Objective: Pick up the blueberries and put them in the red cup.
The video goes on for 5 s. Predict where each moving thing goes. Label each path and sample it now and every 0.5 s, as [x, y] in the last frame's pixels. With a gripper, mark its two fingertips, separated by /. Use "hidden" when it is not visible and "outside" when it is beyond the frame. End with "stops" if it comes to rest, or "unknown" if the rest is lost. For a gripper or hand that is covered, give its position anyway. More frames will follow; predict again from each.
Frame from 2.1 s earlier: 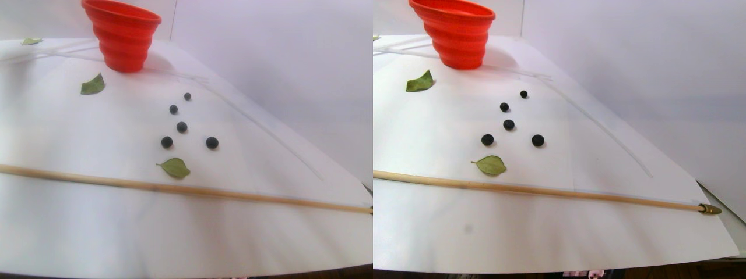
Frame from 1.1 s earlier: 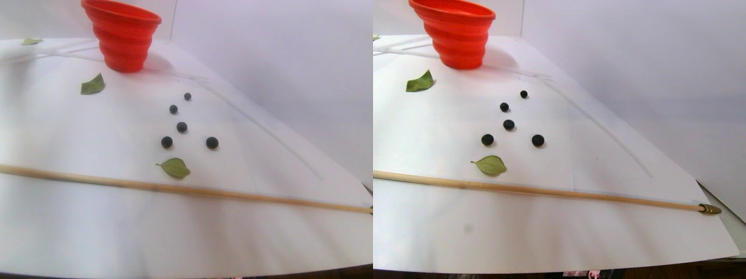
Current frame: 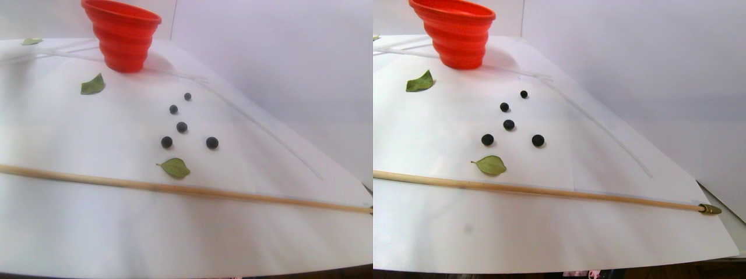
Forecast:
black gripper with pink fingertips: outside outside outside outside outside outside [216, 33]/[244, 29] [205, 51]/[231, 49] [199, 60]/[224, 60] [195, 72]/[218, 73] [194, 84]/[216, 85]

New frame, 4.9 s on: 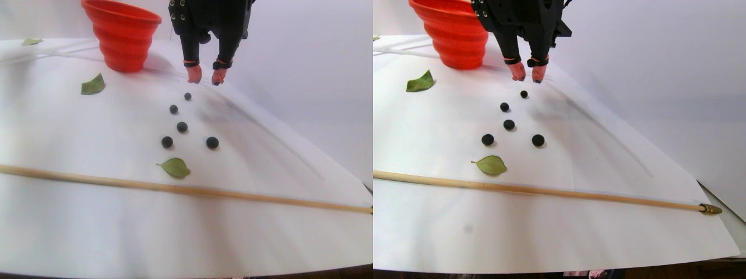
small blueberry: [188, 96] [188, 96] [188, 96] [188, 96] [188, 96] [188, 96] [188, 96] [190, 98] [189, 98] [186, 94] [180, 82]
black gripper with pink fingertips: [195, 83]/[217, 84] [191, 88]/[212, 91] [186, 90]/[206, 93] [182, 93]/[200, 96] [180, 94]/[197, 97] [179, 95]/[198, 98] [181, 98]/[197, 100] [183, 99]/[197, 100] [182, 100]/[196, 100] [179, 95]/[193, 95] [173, 82]/[187, 83]

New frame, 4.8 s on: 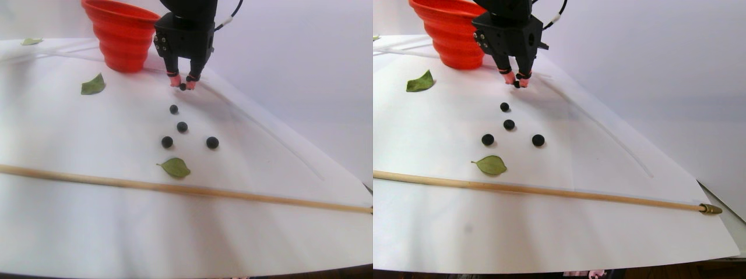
small blueberry: [183, 87] [175, 74] [171, 58] [165, 40] [159, 22] [141, 11] [127, 4] [120, 6] hidden hidden hidden
black gripper with pink fingertips: [176, 87]/[190, 88] [168, 74]/[182, 75] [164, 58]/[178, 59] [158, 40]/[173, 42] [151, 22]/[167, 24] [132, 11]/[150, 14] [119, 3]/[137, 7] [113, 0]/[132, 3] [112, 4]/[135, 7] outside outside

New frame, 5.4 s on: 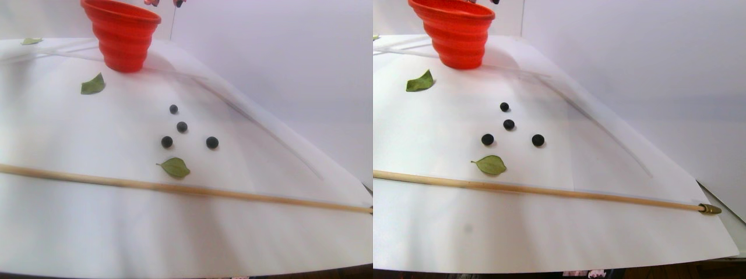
black gripper with pink fingertips: [152, 5]/[178, 6] [163, 37]/[189, 37] [165, 55]/[190, 54] [166, 72]/[192, 71] [168, 90]/[194, 88] [161, 101]/[186, 101] [160, 102]/[184, 102] [161, 106]/[184, 106] [162, 109]/[184, 109] stops

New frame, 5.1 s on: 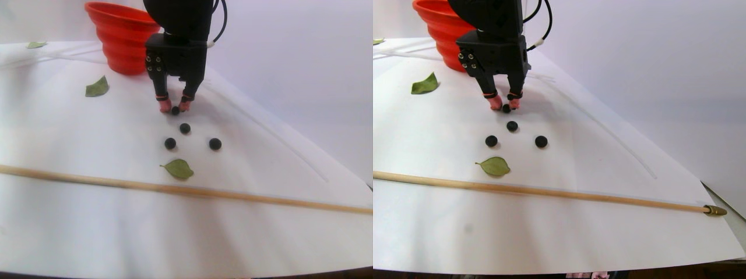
blueberry: [175, 110] [176, 110] [176, 103] [176, 95] [172, 81] [165, 66] [157, 53] [147, 40] [136, 27] [124, 11] [121, 2]
black gripper with pink fingertips: [166, 112]/[184, 110] [167, 112]/[185, 110] [168, 105]/[185, 103] [168, 96]/[185, 95] [163, 82]/[181, 81] [156, 67]/[174, 65] [148, 53]/[166, 52] [137, 40]/[157, 40] [126, 27]/[147, 28] [114, 10]/[134, 11] [111, 1]/[132, 2]

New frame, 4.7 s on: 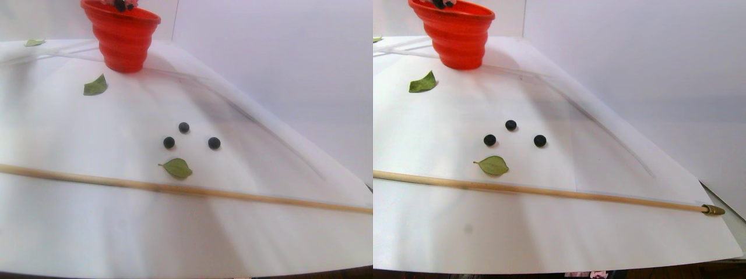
black gripper with pink fingertips: [110, 3]/[131, 6] [112, 0]/[133, 0] outside outside outside outside [163, 45]/[192, 44] [161, 64]/[193, 63] [161, 90]/[194, 88] [162, 107]/[194, 106] [164, 124]/[195, 122]

